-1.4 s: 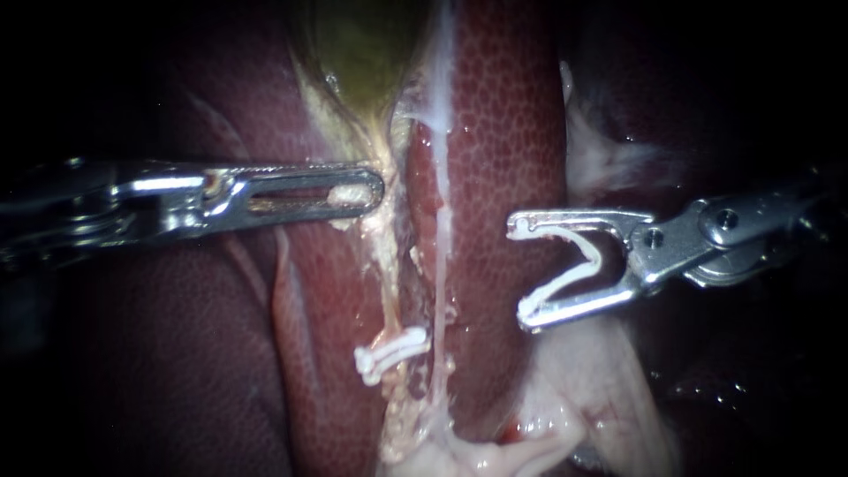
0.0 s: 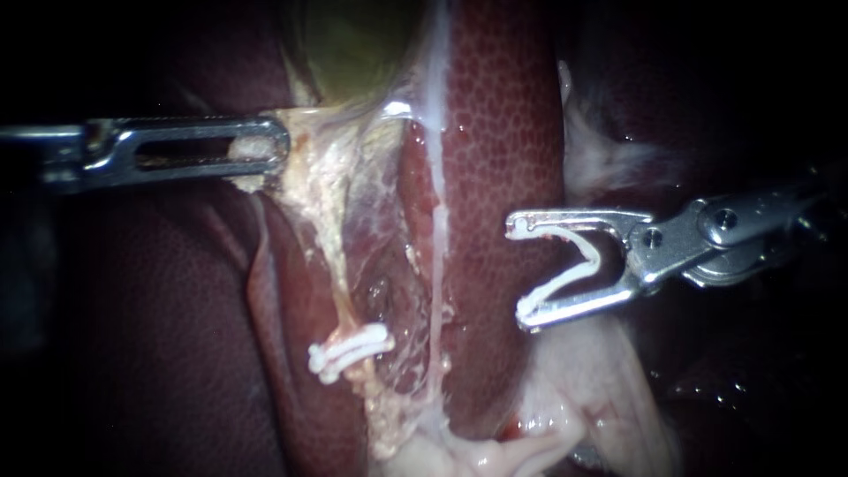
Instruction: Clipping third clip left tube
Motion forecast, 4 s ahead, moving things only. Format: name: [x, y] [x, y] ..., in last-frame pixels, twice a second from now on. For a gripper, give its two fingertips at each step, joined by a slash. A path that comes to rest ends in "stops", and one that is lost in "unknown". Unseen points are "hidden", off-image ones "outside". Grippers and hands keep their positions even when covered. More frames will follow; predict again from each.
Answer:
white surgical clip: [553, 264] [537, 268] [468, 289] [404, 314] [363, 327] [346, 337] [334, 324] [329, 304] [325, 297]
right gripper: [507, 224]/[519, 322] [493, 228]/[504, 326] [429, 250]/[434, 344] [369, 279]/[371, 362] [341, 290]/[335, 375] [321, 300]/[321, 385] [297, 295]/[306, 375] [287, 277]/[299, 354] [278, 287]/[285, 328]

